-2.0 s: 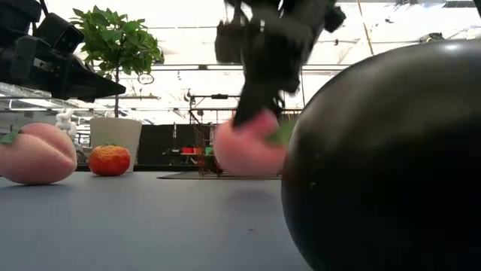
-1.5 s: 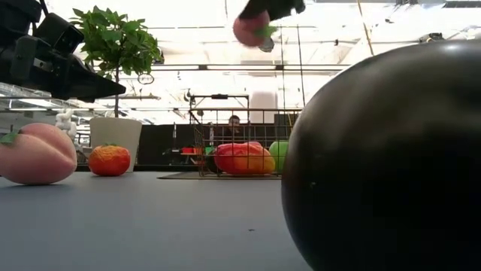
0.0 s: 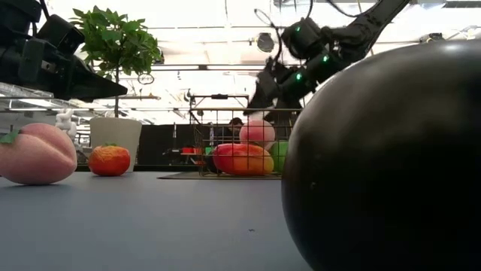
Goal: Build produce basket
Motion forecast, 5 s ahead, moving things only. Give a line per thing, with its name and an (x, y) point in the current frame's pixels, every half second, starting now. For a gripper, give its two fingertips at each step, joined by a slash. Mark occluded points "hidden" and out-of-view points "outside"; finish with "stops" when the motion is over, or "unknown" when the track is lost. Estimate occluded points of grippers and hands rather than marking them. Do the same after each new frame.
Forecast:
dark glossy eggplant: (413, 169) (413, 169) (413, 169) (413, 169) (397, 148) (357, 94) (317, 40) (279, 56) (242, 119) (228, 144) (229, 145)
robot's right gripper: (241, 100)/(259, 109) (236, 19)/(245, 51) outside/(253, 5) outside/(231, 35) outside/(262, 69) outside/(259, 67) outside/(245, 57) outside (211, 99)/(219, 101) (210, 112)/(219, 115) (186, 75)/(198, 80)

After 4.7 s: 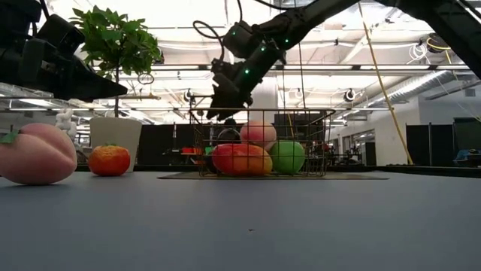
robot's right gripper: (206, 103)/(217, 107) (164, 43)/(177, 53) outside/(65, 5) outside outside outside outside outside outside outside outside

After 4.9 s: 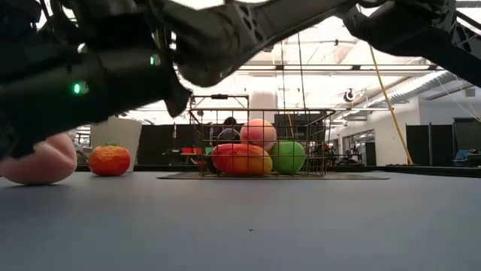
robot's right gripper: outside outside outside outside outside outside outside outside outside outside (254, 22)/(257, 23)

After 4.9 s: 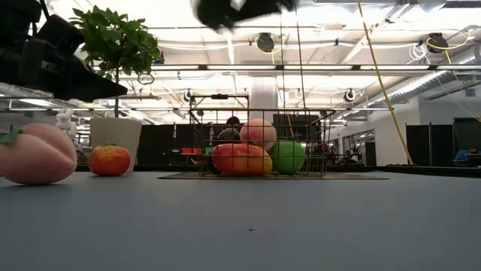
dark avocado: (214, 10) (285, 133) (296, 160) stops
robot's right gripper: (230, 3)/(232, 5) (302, 74)/(306, 74) (287, 52)/(295, 60) (283, 31)/(288, 44) (265, 35)/(267, 50) outside/(173, 16) (47, 30)/(89, 53) (38, 83)/(84, 105) (27, 92)/(73, 116) (25, 107)/(60, 129) (23, 111)/(52, 126)

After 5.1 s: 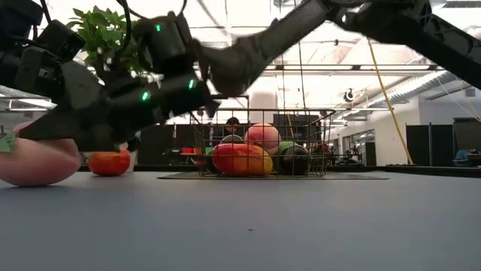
pink peach with leaf: (38, 154) (58, 151) (117, 119) (201, 66) (272, 52) (289, 96) (303, 127) (301, 132) stops
robot's right gripper: (21, 112)/(50, 127) (14, 108)/(43, 108) (101, 38)/(109, 38) (184, 21)/(189, 23) (268, 39)/(278, 38) (278, 73)/(287, 78) (274, 68)/(288, 82) (270, 28)/(276, 57) (228, 11)/(241, 42) (177, 7)/(191, 5) (187, 25)/(206, 28)

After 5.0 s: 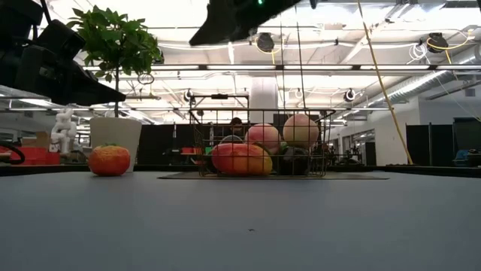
orange tangerine: (109, 160) (109, 160) (109, 160) (109, 160) (109, 160) (109, 160) (108, 160) (111, 160) (134, 160) (143, 160) (149, 160)
robot's left gripper: (122, 98)/(121, 98) (125, 89)/(124, 87) (128, 76)/(127, 75) (113, 68)/(113, 68) (114, 74)/(115, 72) (107, 113)/(114, 112) (99, 132)/(115, 136) (100, 146)/(117, 155) (100, 166)/(118, 174) (125, 168)/(130, 171) (134, 164)/(137, 166)
robot's right gripper: (187, 25)/(206, 28) (187, 44)/(198, 52) (174, 25)/(188, 42) (117, 69)/(139, 83) (122, 106)/(145, 109) (179, 48)/(190, 64) (256, 23)/(268, 42) (264, 23)/(275, 43) (263, 22)/(275, 43) (264, 27)/(276, 50) (268, 30)/(286, 45)

